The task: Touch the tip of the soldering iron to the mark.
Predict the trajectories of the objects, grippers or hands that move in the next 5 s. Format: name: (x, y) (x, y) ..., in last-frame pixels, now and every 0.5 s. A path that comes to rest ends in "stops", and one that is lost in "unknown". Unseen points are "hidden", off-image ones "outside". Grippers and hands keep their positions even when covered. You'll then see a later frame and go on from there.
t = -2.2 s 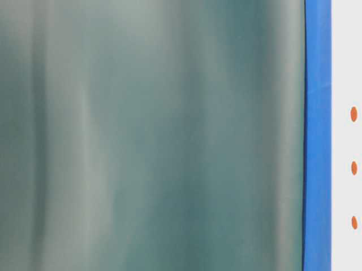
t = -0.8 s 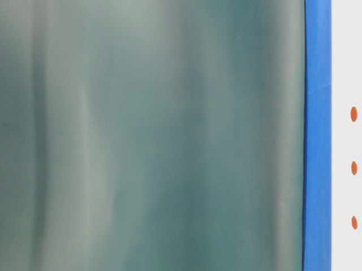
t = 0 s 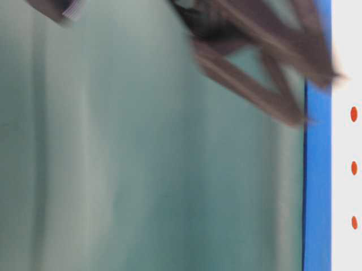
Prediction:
red soldering iron: hidden hidden hidden hidden hidden (299, 139) (279, 138) (254, 129) (265, 113) (272, 104) (272, 103)
robot's right gripper: (286, 87) outside outside outside (358, 116) (286, 96) (255, 115) (228, 120) (240, 106) (250, 93) (250, 93)

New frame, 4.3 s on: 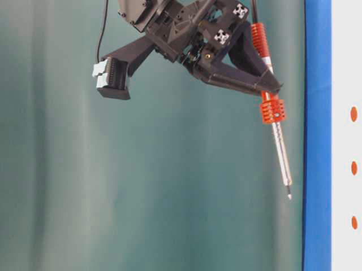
red soldering iron: (271, 104) (272, 103) (273, 103) (301, 117) (329, 127) (331, 127) (331, 127) (332, 127) (302, 126) (259, 123) (255, 108)
robot's right gripper: (249, 95) (250, 93) (250, 93) (274, 107) (302, 118) (305, 119) (305, 118) (305, 119) (306, 117) (234, 112) (235, 101)

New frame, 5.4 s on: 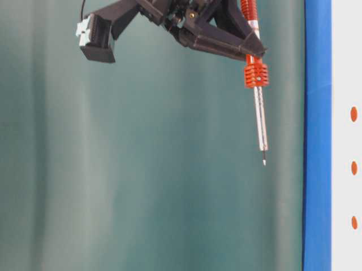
red soldering iron: (256, 69) (255, 68) (275, 67) (296, 66) (316, 68) (329, 76) (331, 77) (325, 78) (295, 78) (266, 79) (247, 75)
robot's right gripper: (235, 61) (233, 58) (234, 58) (242, 59) (292, 60) (305, 70) (305, 71) (305, 72) (305, 71) (247, 70) (225, 66)

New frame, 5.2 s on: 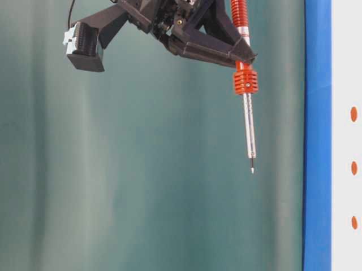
red soldering iron: (245, 75) (247, 44) (252, 31) (256, 17) (302, 24) (329, 20) (334, 19) (334, 19) (334, 19) (267, 28) (244, 26)
robot's right gripper: (225, 66) (227, 36) (223, 8) (226, 8) (277, 19) (304, 16) (310, 15) (309, 16) (310, 15) (252, 22) (225, 22)

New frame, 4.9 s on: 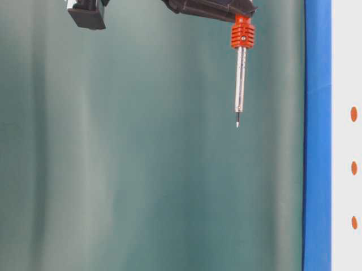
red soldering iron: (244, 29) (243, 15) (268, 40) (302, 65) (326, 150) (359, 195) hidden hidden hidden hidden hidden
robot's right gripper: (226, 21) (225, 5) outside outside (298, 133) outside outside outside outside outside (300, 157)

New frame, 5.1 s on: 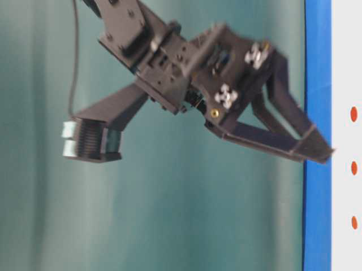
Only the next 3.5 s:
robot's right gripper: (286, 157) (247, 133) (172, 10) outside outside stops

